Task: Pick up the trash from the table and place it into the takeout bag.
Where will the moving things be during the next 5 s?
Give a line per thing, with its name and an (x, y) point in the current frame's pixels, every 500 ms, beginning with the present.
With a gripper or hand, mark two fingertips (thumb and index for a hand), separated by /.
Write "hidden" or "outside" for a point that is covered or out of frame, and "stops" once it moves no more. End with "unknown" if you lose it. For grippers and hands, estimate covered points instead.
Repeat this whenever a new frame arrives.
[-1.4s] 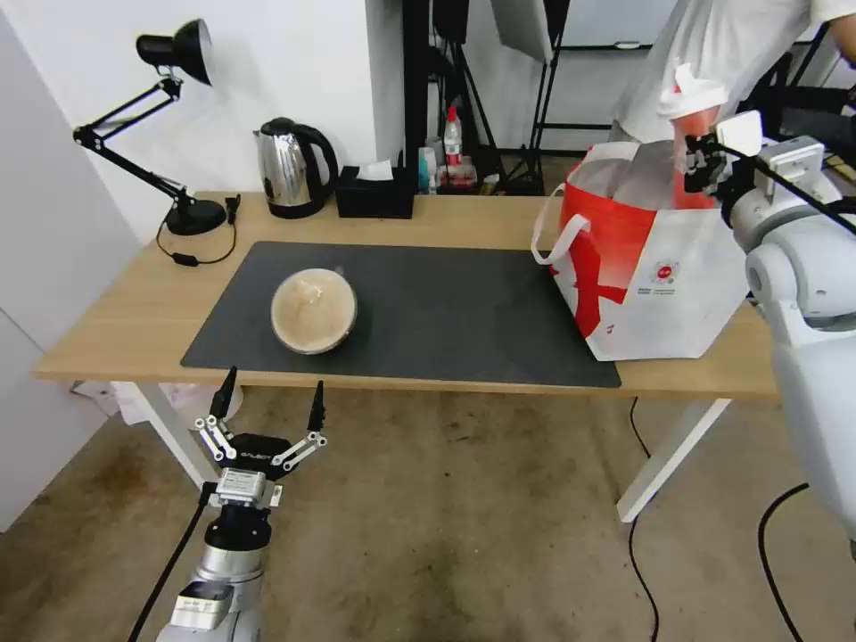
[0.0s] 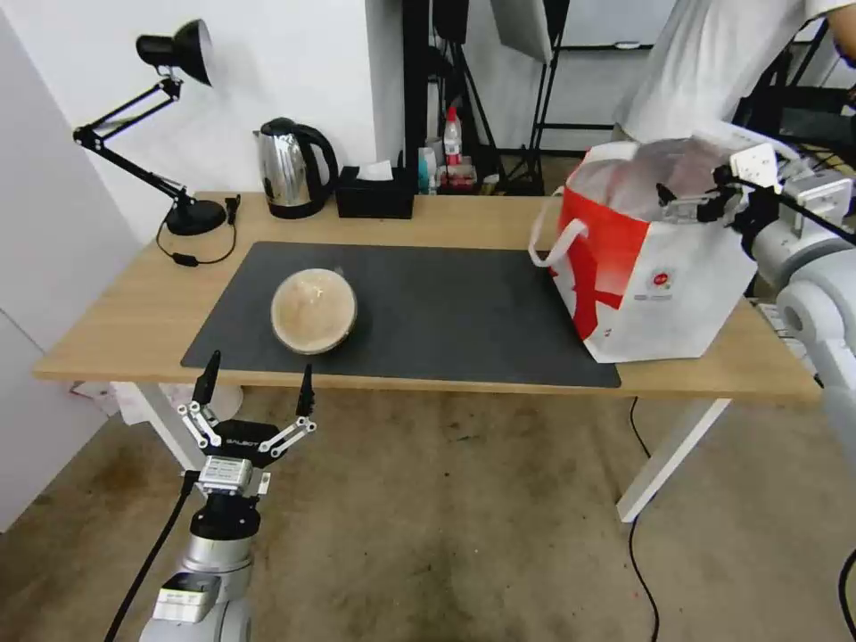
robot's left gripper: (221, 354)/(308, 368) (218, 356)/(306, 369) (210, 352)/(301, 366) (199, 351)/(293, 364) (206, 353)/(299, 366) (211, 354)/(304, 368) (214, 356)/(305, 370) (226, 359)/(316, 373) (251, 342)/(336, 362) (254, 327)/(331, 355) (264, 321)/(333, 354)
robot's right gripper: (745, 142)/(662, 171) (762, 63)/(661, 104) (751, 100)/(643, 138) (702, 221)/(607, 235) (688, 284)/(592, 292) (651, 337)/(562, 344) (649, 352)/(560, 359) (663, 349)/(573, 354) stops

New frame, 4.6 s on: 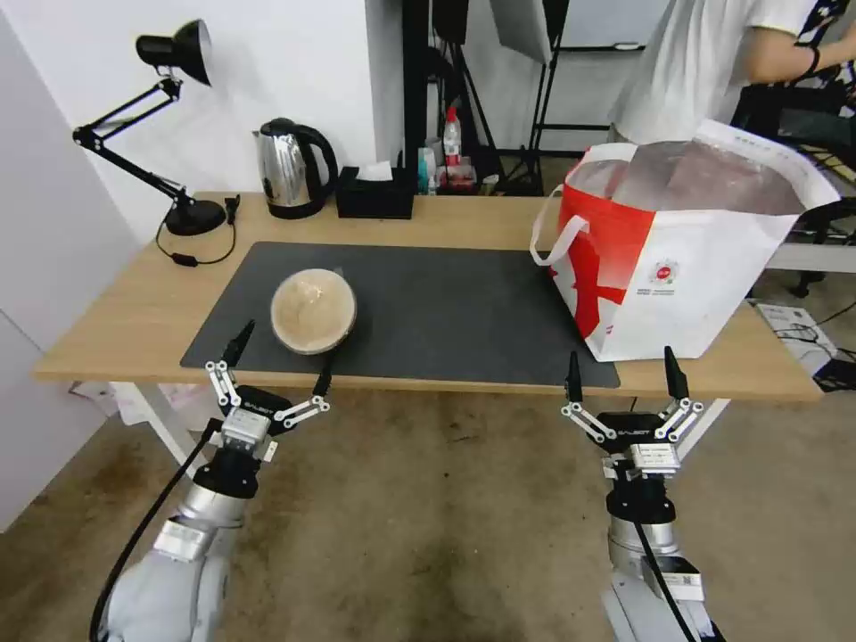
robot's left gripper: (257, 323)/(331, 353) (269, 319)/(336, 354) (281, 321)/(343, 359) (271, 323)/(330, 359) (271, 321)/(330, 357) (277, 323)/(334, 358) (286, 322)/(340, 357) stops

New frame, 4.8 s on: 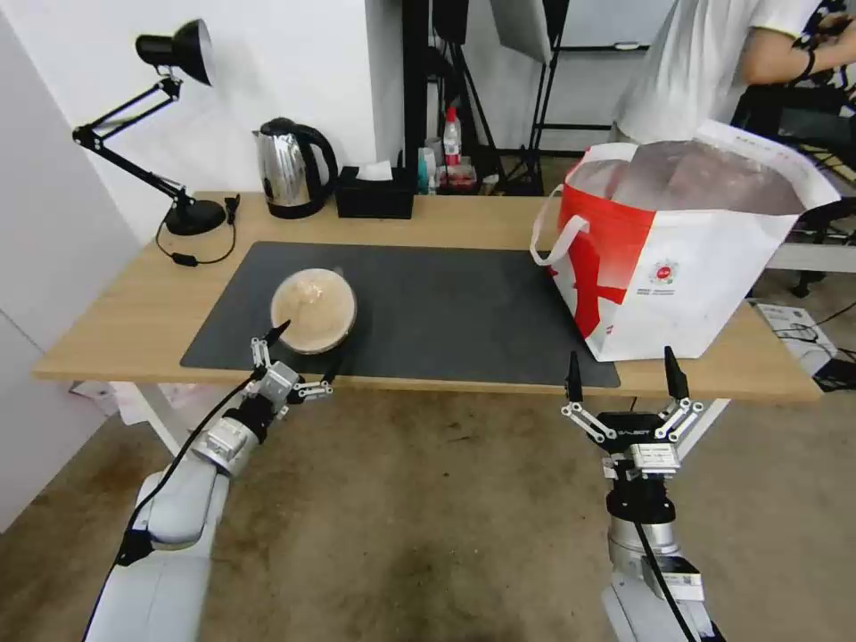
beige plastic bowl: (313, 310) (313, 310) (313, 310) (313, 310) (299, 308) (289, 309) (283, 292) (274, 249) (292, 206) (316, 162) (376, 143)
robot's left gripper: (290, 324)/(339, 356) (289, 315)/(337, 348) (292, 316)/(339, 349) (294, 318)/(336, 347) (304, 327)/(318, 337) (304, 332)/(304, 333) (293, 321)/(294, 321) (287, 272)/(287, 272) (297, 224)/(298, 225) (333, 188)/(334, 189) (394, 170)/(394, 170)

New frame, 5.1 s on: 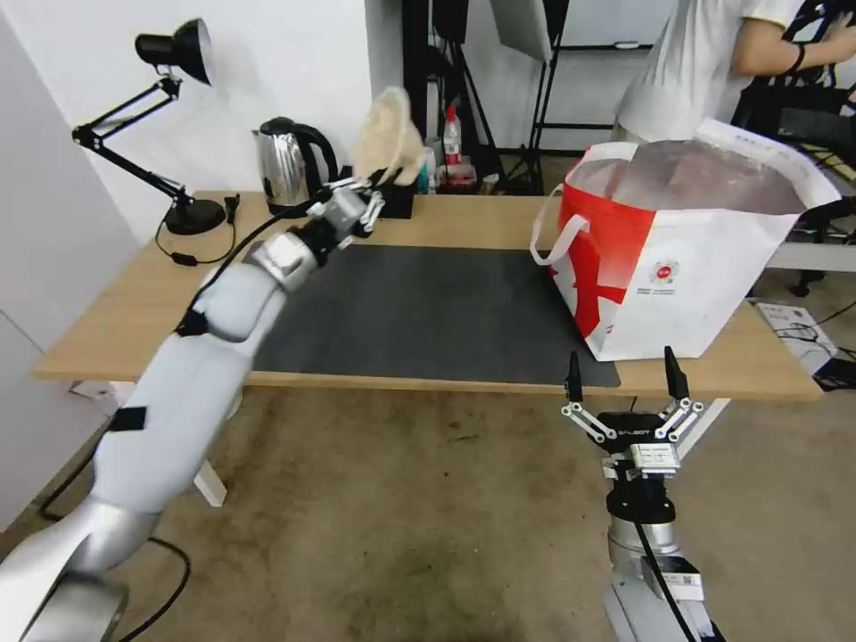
beige plastic bowl: (388, 139) (459, 125) (529, 121) (583, 116) (624, 116) (639, 131) (636, 147) (631, 158) hidden hidden hidden
robot's left gripper: (410, 163)/(410, 163) (475, 151)/(475, 152) (548, 152)/(548, 153) (595, 146)/(595, 146) (636, 148)/(636, 149) (649, 166)/(649, 167) (639, 177)/(640, 178) (633, 164)/(642, 186) (627, 131)/(653, 187) (528, 20)/(583, 76) (396, 72)/(462, 114)

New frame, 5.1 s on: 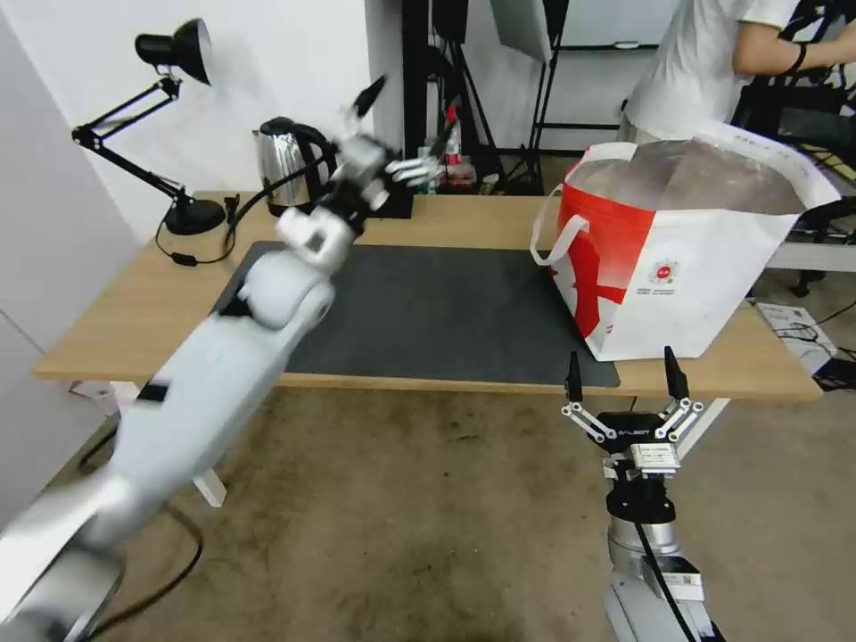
person's hand: outside outside outside outside outside outside outside (826, 108)/(827, 119) (804, 138)/(798, 148) outside outside
robot's left gripper: (362, 101)/(431, 139) (247, 176)/(327, 206) (211, 283)/(300, 301) (219, 321)/(307, 335) (232, 348)/(310, 360) (230, 356)/(317, 368) stops

